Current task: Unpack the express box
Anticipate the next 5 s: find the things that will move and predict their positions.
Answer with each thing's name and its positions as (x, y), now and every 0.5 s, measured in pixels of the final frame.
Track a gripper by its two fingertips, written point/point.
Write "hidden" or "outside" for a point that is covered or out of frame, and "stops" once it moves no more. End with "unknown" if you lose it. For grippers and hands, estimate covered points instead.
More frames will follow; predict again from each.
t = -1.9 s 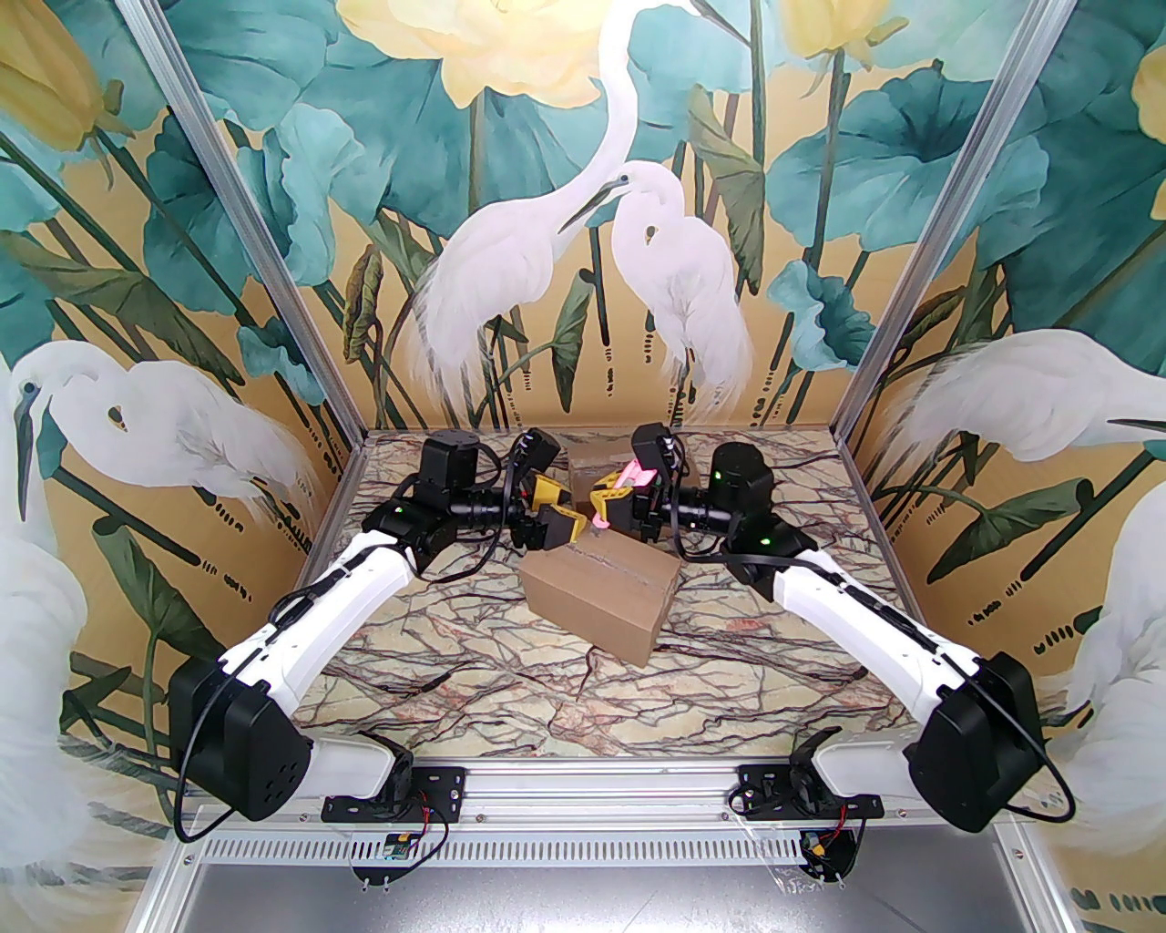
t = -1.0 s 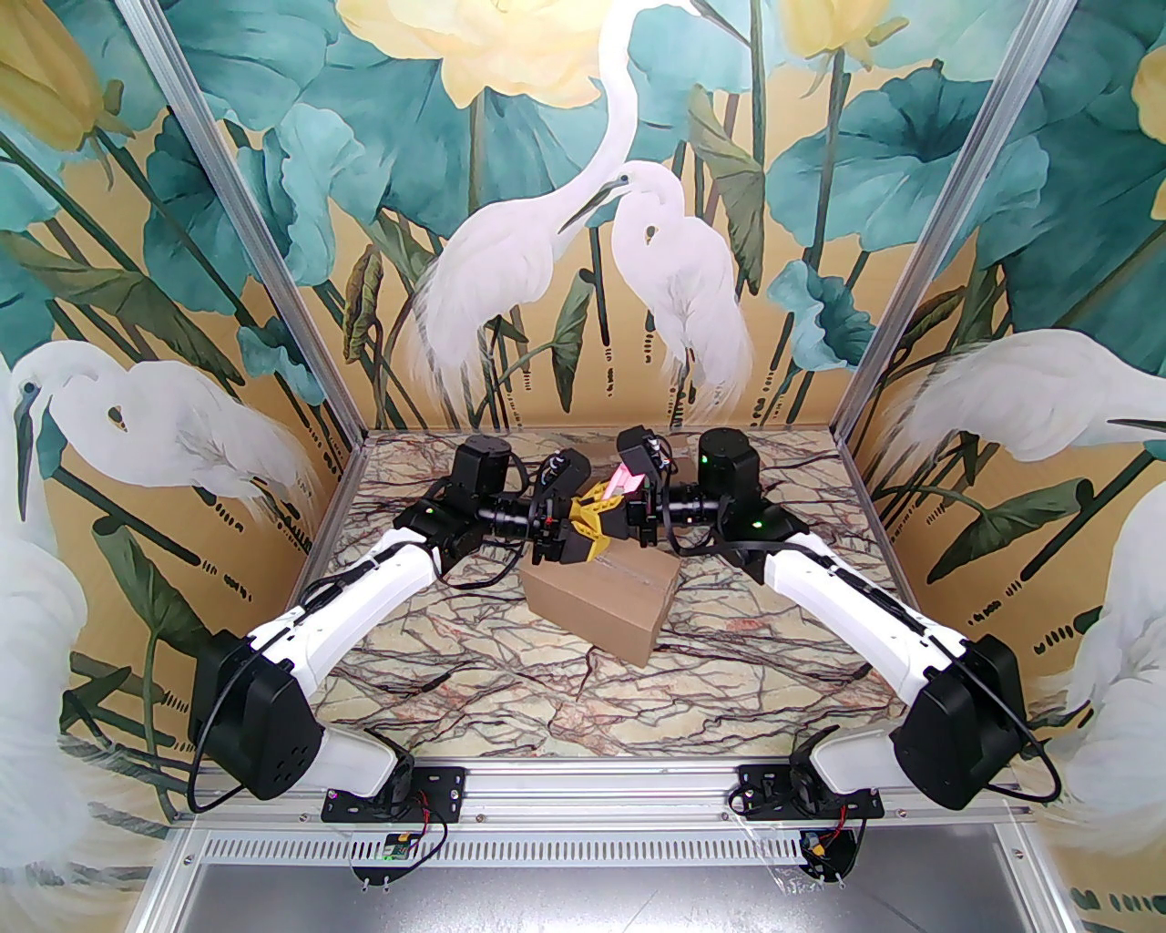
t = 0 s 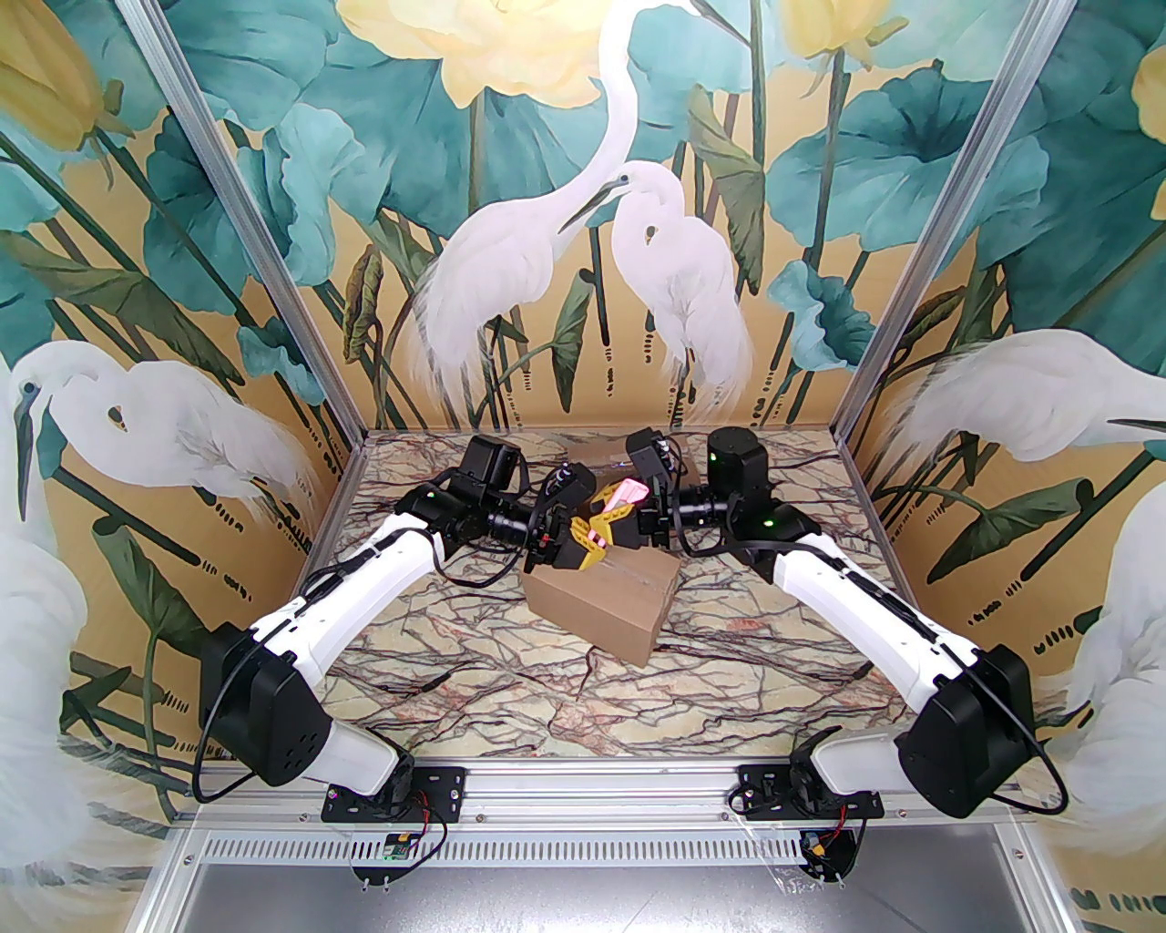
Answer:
pink utility knife: (616, 508) (614, 505) (652, 487) (672, 487) (671, 505) (666, 520) (669, 521) (673, 518) (676, 515) (687, 508) (641, 527)
left gripper: (599, 552)/(585, 525) (599, 550)/(585, 523) (575, 562)/(545, 526) (564, 564)/(545, 544) (572, 550)/(563, 542) (572, 536)/(566, 531) (557, 535)/(552, 529) (564, 540)/(559, 533) (571, 545)/(567, 538) (585, 527)/(583, 519) (592, 541)/(590, 534)
right gripper: (594, 519)/(599, 505) (592, 516)/(598, 501) (633, 490)/(639, 480) (653, 488)/(660, 480) (651, 508)/(659, 500) (645, 525)/(654, 518) (650, 528)/(659, 521) (655, 525)/(663, 518) (659, 522)/(667, 515) (665, 503)/(674, 497) (621, 527)/(629, 519)

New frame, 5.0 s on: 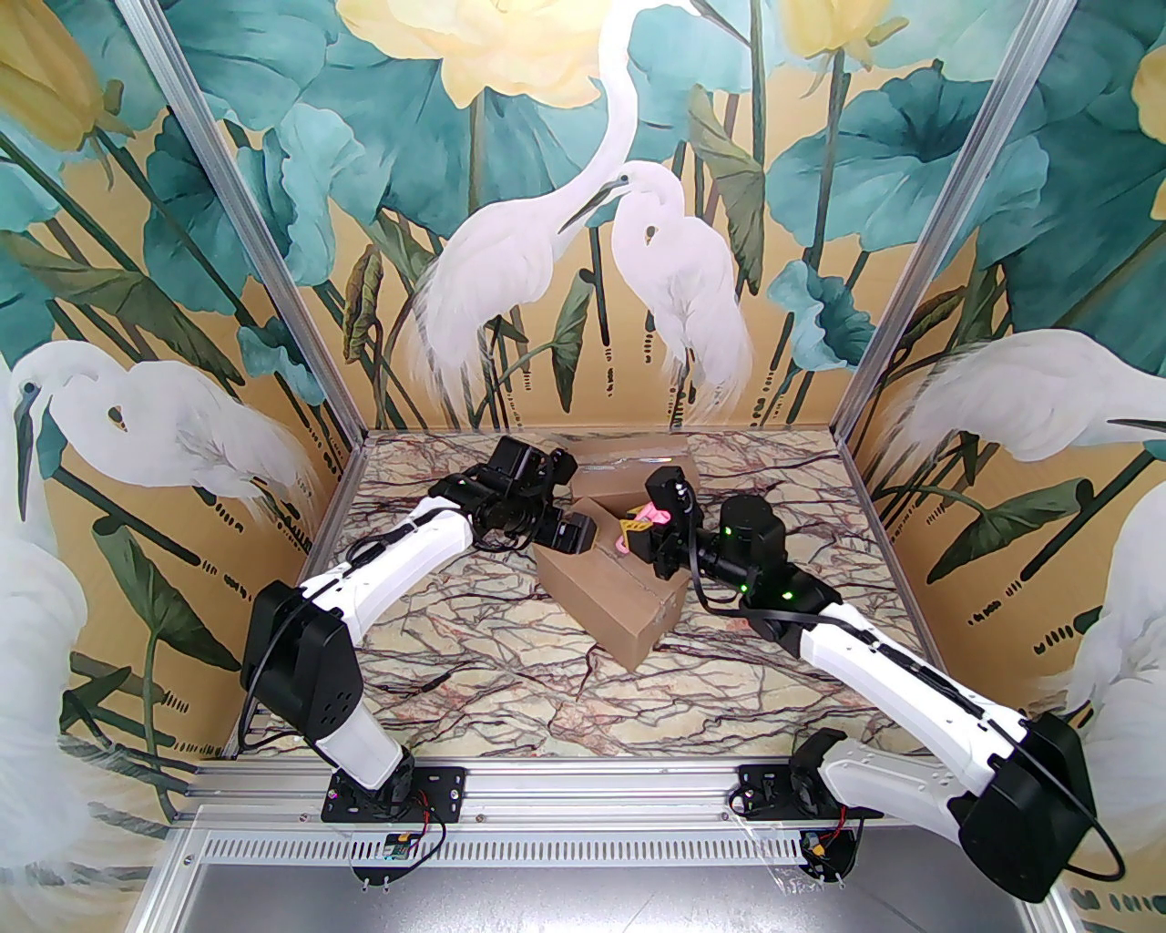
pink utility knife: (641, 527) (640, 530) (638, 533) (642, 538) (648, 545) (649, 543) (630, 534) (632, 538) (644, 546) (656, 554) (668, 565)
right gripper: (621, 527)/(629, 519) (620, 530)/(627, 522) (618, 533)/(625, 526) (622, 538)/(629, 531) (629, 545)/(636, 536) (630, 545)/(638, 536) (612, 532)/(619, 525) (612, 538)/(619, 530) (624, 547)/(632, 538) (636, 555)/(644, 546) (648, 564)/(655, 555)

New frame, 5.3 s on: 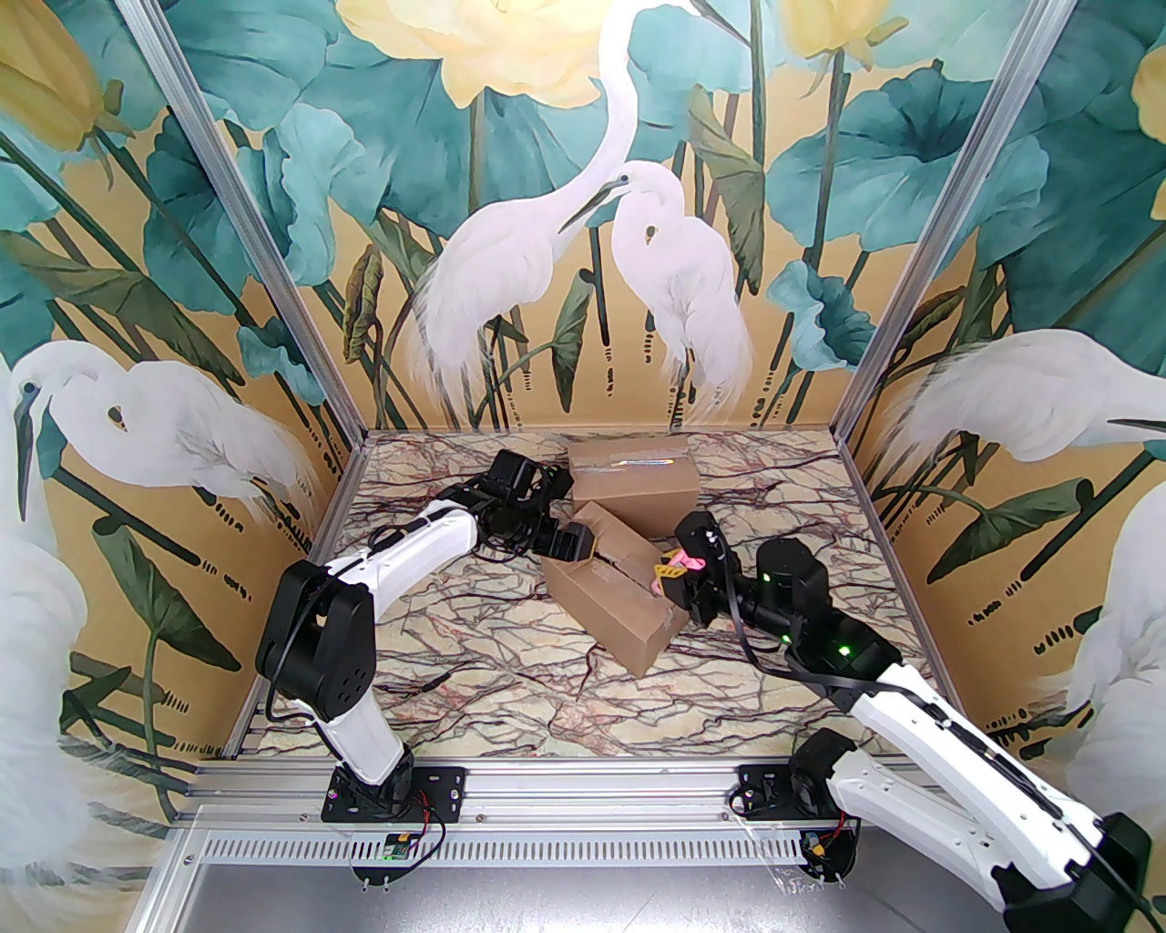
taped brown cardboard box: (616, 587) (616, 587) (607, 578) (589, 579) (577, 584) stops
pink utility knife: (676, 570) (685, 576) (707, 593) (699, 588) (671, 555) (659, 525) (690, 523) (697, 527) stops
left gripper: (594, 547)/(592, 539) (594, 547)/(592, 539) (583, 540)/(581, 533) (561, 544)/(560, 537) (544, 556)/(541, 544) (542, 576)/(538, 547) (585, 641)/(588, 559) (602, 628)/(600, 548) (619, 614)/(611, 536) stops
right gripper: (656, 570)/(663, 561) (665, 576)/(672, 567) (686, 592)/(694, 583) (678, 589)/(687, 581) (651, 558)/(660, 551) (639, 530)/(648, 523) (672, 528)/(679, 521) (681, 529)/(688, 520) stops

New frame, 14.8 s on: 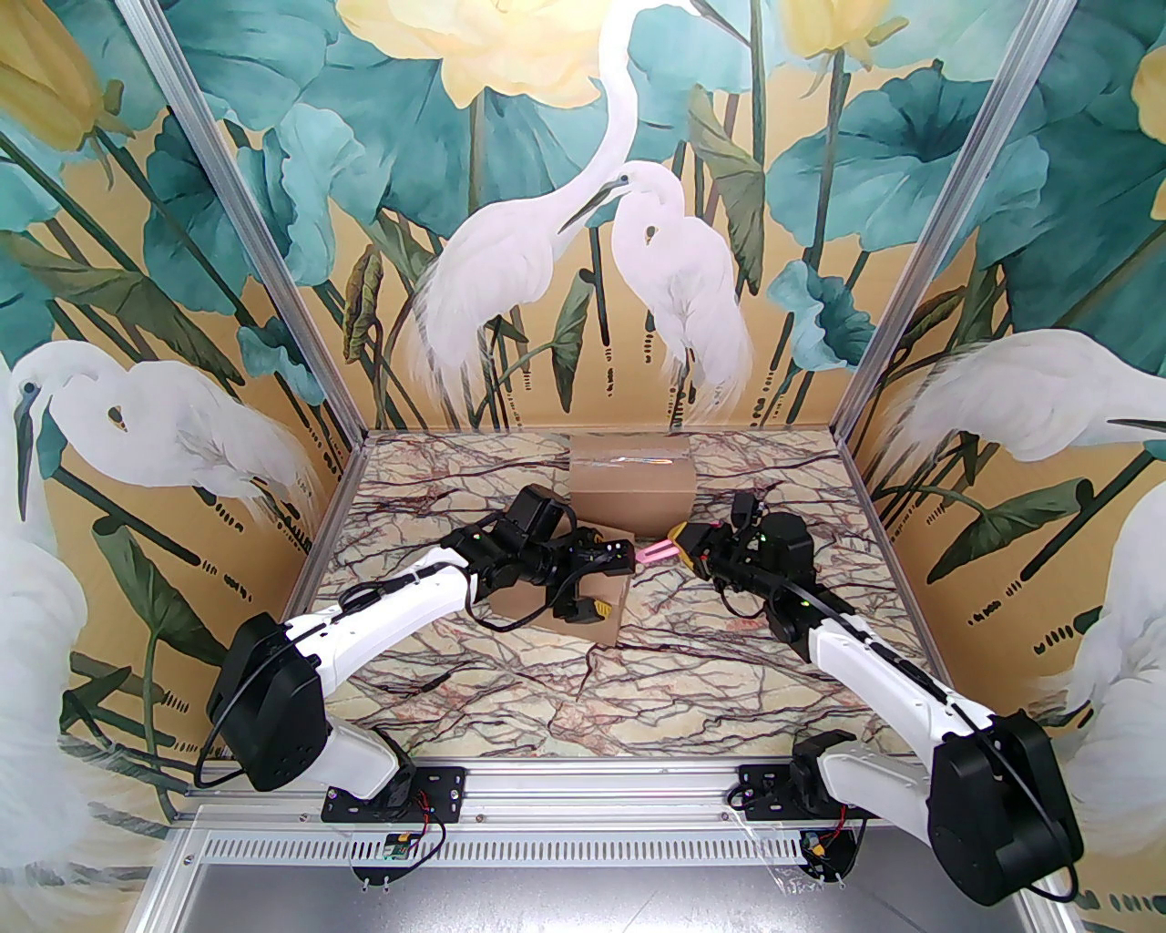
taped brown cardboard box: (557, 578) (557, 575) (556, 573) (555, 569) (553, 565) (546, 559) (541, 558) (531, 557) (518, 570) (511, 581) (521, 577)
pink utility knife: (678, 545) (681, 546) (680, 544) (675, 541) (676, 543) (674, 554) (656, 561) (614, 561) (593, 530) (580, 516) (556, 491)
left gripper: (609, 609)/(601, 538) (610, 606)/(601, 536) (610, 601)/(601, 533) (612, 593)/(599, 527) (613, 586)/(596, 521) (605, 567)/(580, 510) (585, 538)/(559, 499) (525, 502)/(518, 496) (516, 535)/(511, 527) (510, 558)/(507, 548) (519, 575)/(514, 566)
right gripper: (669, 538)/(676, 527) (672, 541)/(679, 530) (671, 538)/(678, 527) (667, 536)/(675, 526) (668, 538)/(675, 528) (669, 546)/(676, 535) (645, 552)/(653, 542) (606, 552)/(613, 545) (584, 522)/(592, 519) (569, 508)/(578, 507) (544, 490)/(556, 488)

